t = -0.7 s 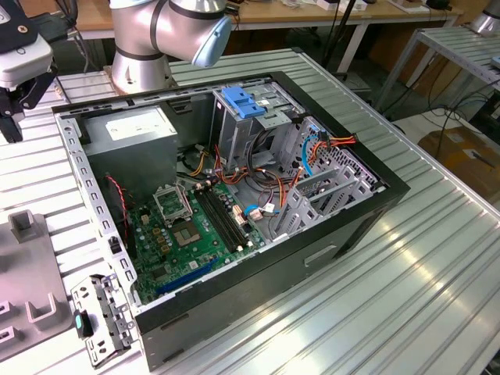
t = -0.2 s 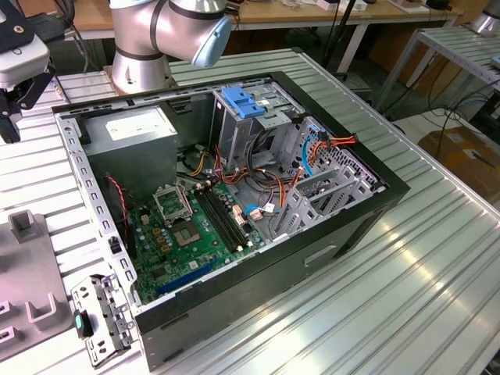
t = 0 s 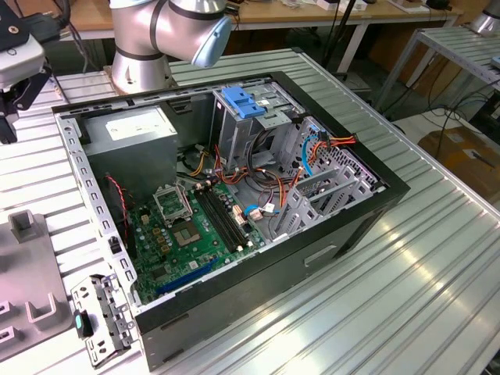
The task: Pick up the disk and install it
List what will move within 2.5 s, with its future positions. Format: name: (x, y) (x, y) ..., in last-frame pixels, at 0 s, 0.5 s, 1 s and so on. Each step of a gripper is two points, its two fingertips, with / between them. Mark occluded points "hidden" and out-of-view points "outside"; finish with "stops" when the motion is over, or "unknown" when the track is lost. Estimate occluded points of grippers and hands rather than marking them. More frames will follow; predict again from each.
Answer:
gripper: (15, 145)/(14, 145) (11, 145)/(10, 146) (7, 146)/(7, 146) (4, 147)/(3, 147) outside outside

